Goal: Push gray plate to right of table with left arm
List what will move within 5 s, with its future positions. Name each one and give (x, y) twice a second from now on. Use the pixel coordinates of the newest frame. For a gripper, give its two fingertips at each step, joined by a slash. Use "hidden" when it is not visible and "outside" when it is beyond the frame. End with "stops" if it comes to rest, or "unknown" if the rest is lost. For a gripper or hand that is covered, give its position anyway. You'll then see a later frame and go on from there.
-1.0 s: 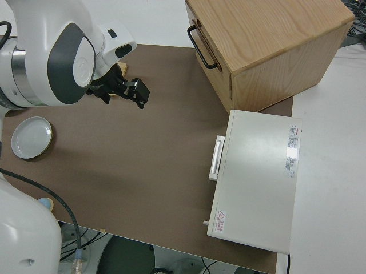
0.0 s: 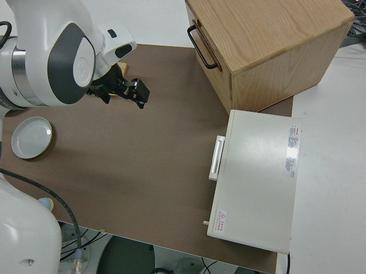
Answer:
gray plate: (31, 138) (31, 138) (31, 138) (31, 138) (31, 138) (31, 138) (31, 138) (34, 140) (37, 142) (47, 145) (60, 148)
left gripper: outside outside outside outside (13, 137)/(2, 141) (15, 141)/(6, 143) (17, 144)/(10, 146) (19, 145)/(14, 146) (20, 145)/(17, 146) (29, 147)/(26, 148) (42, 150)/(39, 152)

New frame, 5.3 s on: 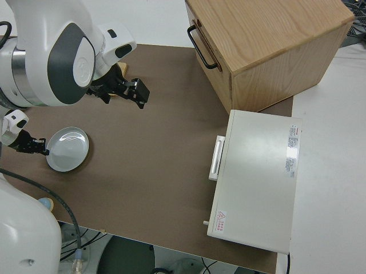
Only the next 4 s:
gray plate: (67, 150) (79, 151) (90, 154) (99, 156) (106, 155) (113, 154) (117, 154) stops
left gripper: (49, 152)/(46, 154) (59, 156)/(56, 157) (70, 159)/(67, 161) (80, 161)/(76, 164) (91, 160)/(82, 165) (102, 159)/(88, 167) outside outside outside

